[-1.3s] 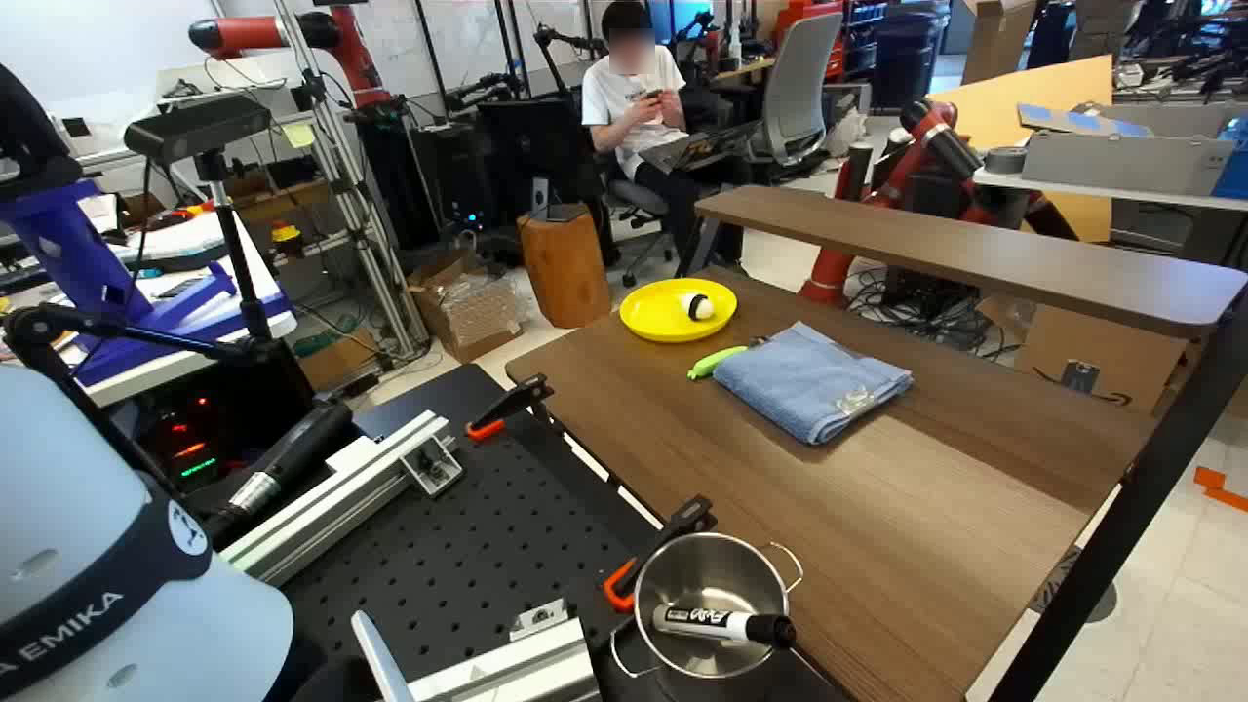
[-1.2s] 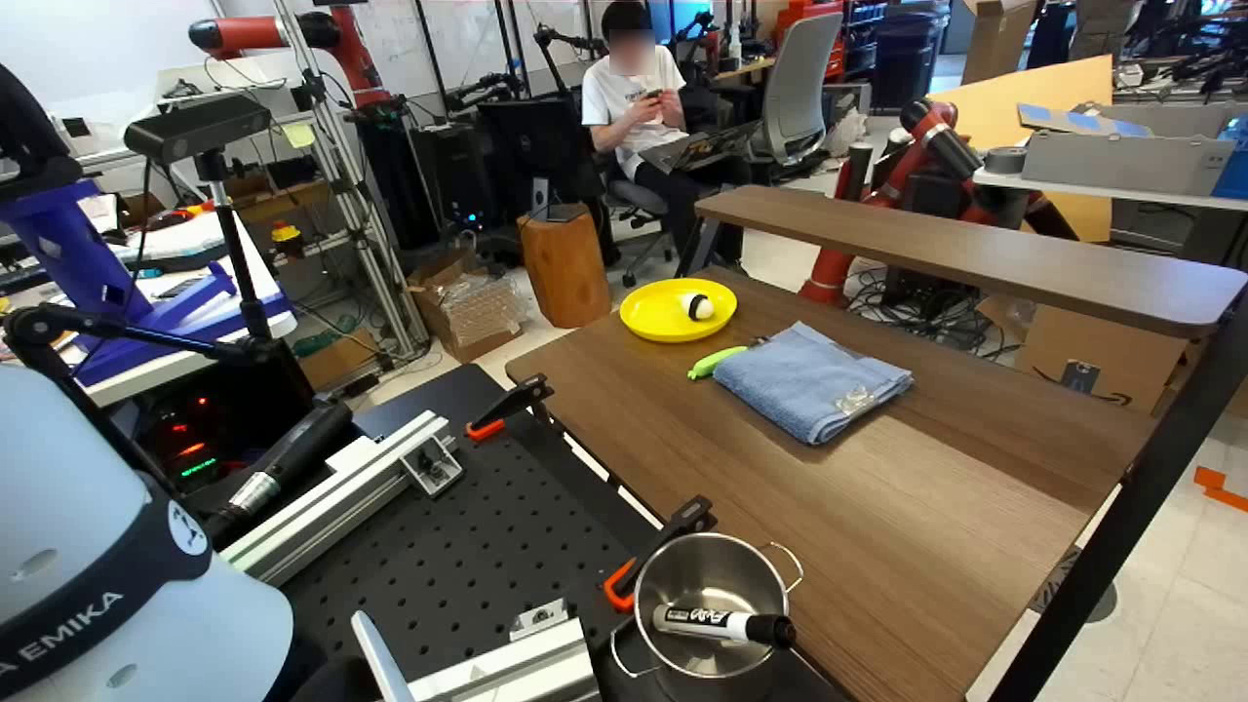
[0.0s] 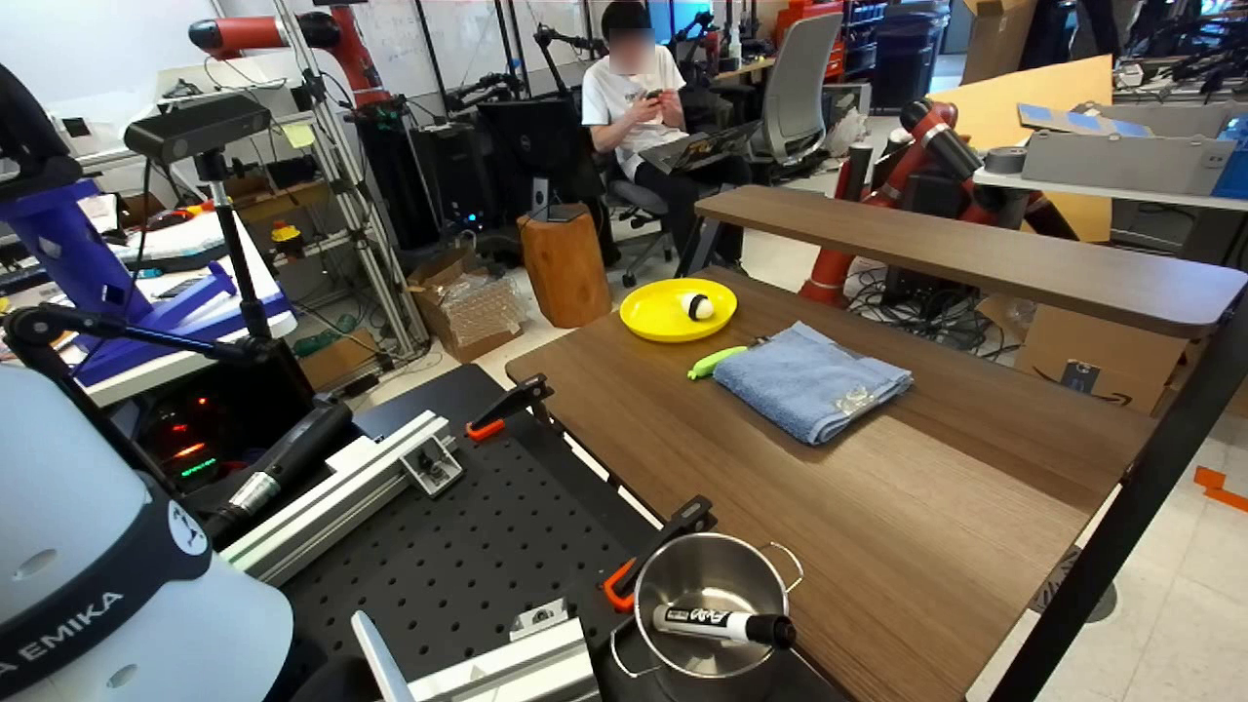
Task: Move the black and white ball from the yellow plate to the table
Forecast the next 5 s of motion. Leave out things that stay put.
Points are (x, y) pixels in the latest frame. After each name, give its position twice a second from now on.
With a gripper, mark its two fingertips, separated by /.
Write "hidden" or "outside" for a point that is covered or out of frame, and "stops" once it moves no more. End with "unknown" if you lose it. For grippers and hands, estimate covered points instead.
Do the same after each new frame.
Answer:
gripper: outside outside outside (622, 59)/(558, 65) (664, 160)/(611, 147) (681, 211)/(635, 195) (682, 209)/(636, 192) (678, 250)/(637, 230) (692, 274)/(656, 253) (714, 294)/(680, 273) (715, 310)/(683, 290)

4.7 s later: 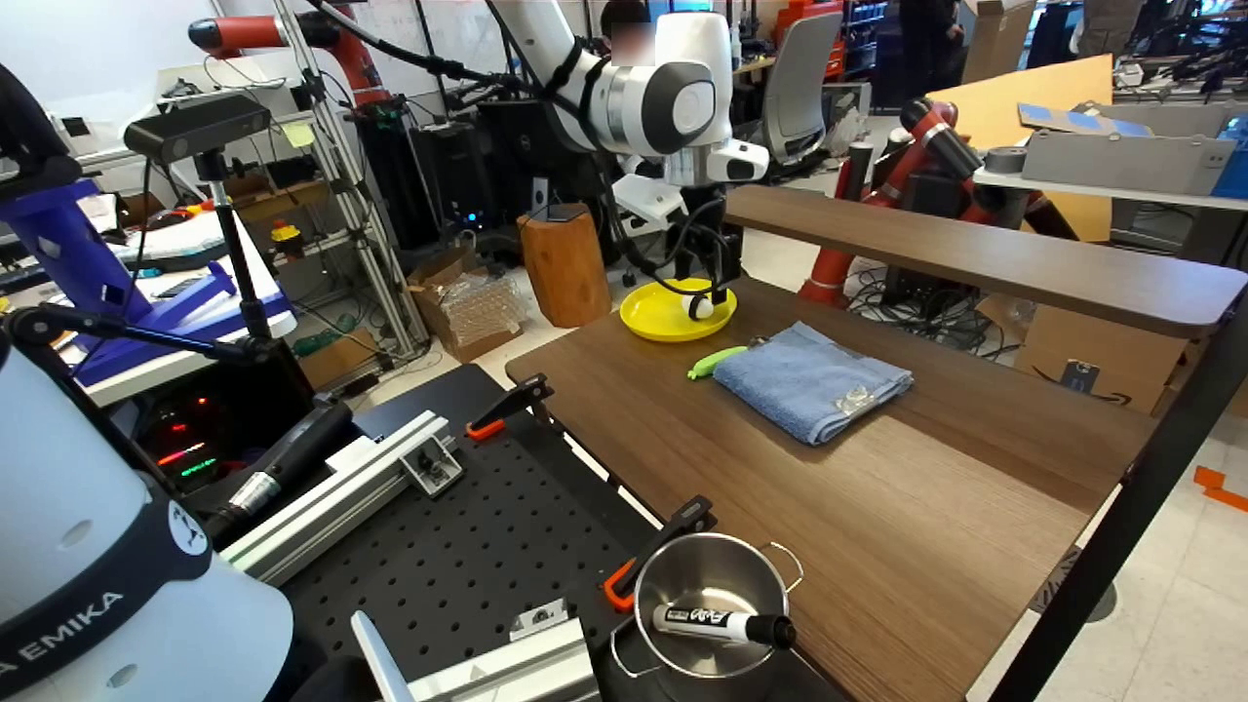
black and white ball: (696, 306) (698, 306) (701, 306) (699, 308) (720, 280) (790, 293) (844, 341) (871, 397) (893, 435) stops
gripper: (718, 301)/(684, 280) (714, 312)/(682, 292) (713, 315)/(696, 306) (707, 314)/(697, 309) (723, 286)/(713, 282) (802, 295)/(788, 289) (856, 347)/(840, 338) (882, 407)/(867, 394) (903, 451)/(888, 437) (917, 453)/(880, 419) (925, 446)/(870, 397)

